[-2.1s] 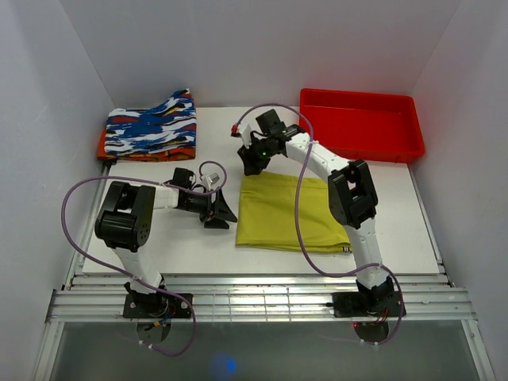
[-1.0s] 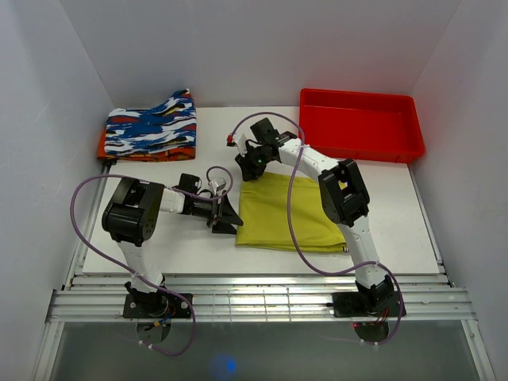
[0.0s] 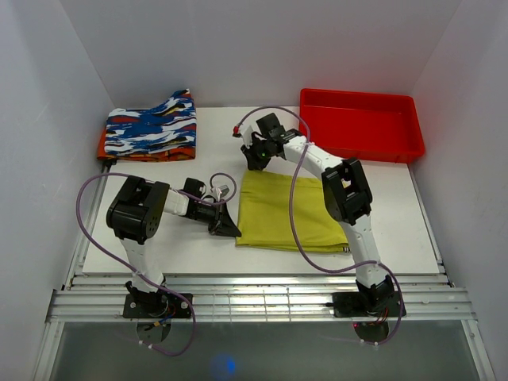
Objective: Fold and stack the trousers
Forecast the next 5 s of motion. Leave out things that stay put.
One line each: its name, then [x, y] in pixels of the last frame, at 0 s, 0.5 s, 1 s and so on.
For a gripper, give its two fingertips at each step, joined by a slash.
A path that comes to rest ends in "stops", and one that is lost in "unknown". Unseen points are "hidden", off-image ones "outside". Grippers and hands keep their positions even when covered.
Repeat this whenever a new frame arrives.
yellow folded trousers: [292, 212] [293, 212] [292, 212] [293, 212] [291, 210] [287, 208] [287, 207] [284, 206] [272, 164] [254, 126] [235, 108]
robot's left gripper: [241, 235]/[241, 235] [239, 236]/[239, 236] [220, 206]/[227, 198] [194, 189]/[202, 177] [204, 216]/[214, 202] [230, 218]/[243, 205] [242, 212]/[249, 201] [243, 204]/[244, 203] [237, 153]/[239, 153] [219, 104]/[221, 105] [200, 94]/[202, 94]
robot's right gripper: [249, 168]/[249, 168] [256, 162]/[259, 158] [263, 215]/[267, 198] [257, 251]/[259, 234] [257, 235]/[257, 234] [245, 218]/[245, 218] [237, 213]/[238, 212] [238, 218]/[250, 200] [291, 194]/[307, 179] stops

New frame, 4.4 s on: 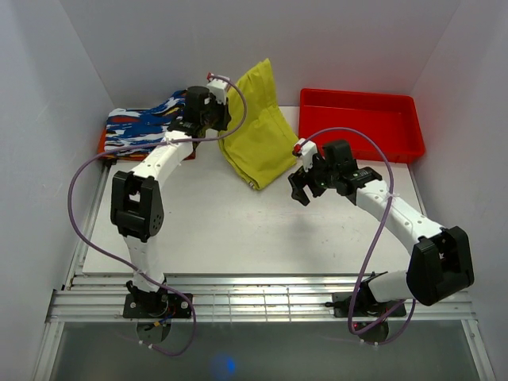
yellow folded trousers: [257, 129] [238, 110] [218, 92] [180, 84] [128, 97] [137, 116] [142, 117] [142, 118] [138, 118] [129, 118] [129, 118]
robot's left gripper: [227, 117]/[229, 117] [201, 95]/[203, 96] [188, 75]/[190, 75] [153, 81]/[156, 80] [92, 109]/[94, 108] [120, 132]/[121, 131] [127, 125]/[128, 124] [103, 135]/[121, 127] [124, 92]/[149, 93] [166, 108]/[189, 112] [177, 116]/[178, 116]
robot's right gripper: [292, 195]/[308, 179] [292, 197]/[308, 181] [292, 198]/[308, 181] [292, 199]/[307, 183] [291, 203]/[306, 188] [292, 206]/[307, 190] [292, 206]/[307, 190] stops

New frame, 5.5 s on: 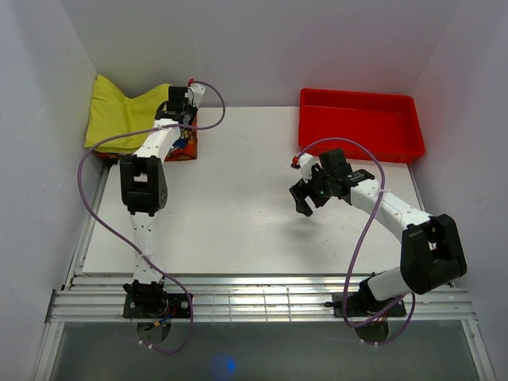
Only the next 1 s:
yellow folded trousers: [131, 118] [148, 119] [152, 120]
blue patterned trousers: [147, 131] [156, 132] [160, 134]
orange patterned trousers: [149, 134] [159, 138] [163, 140]
robot's left gripper: [187, 122]/[187, 122] [205, 133]/[205, 133] [204, 123]/[221, 135]

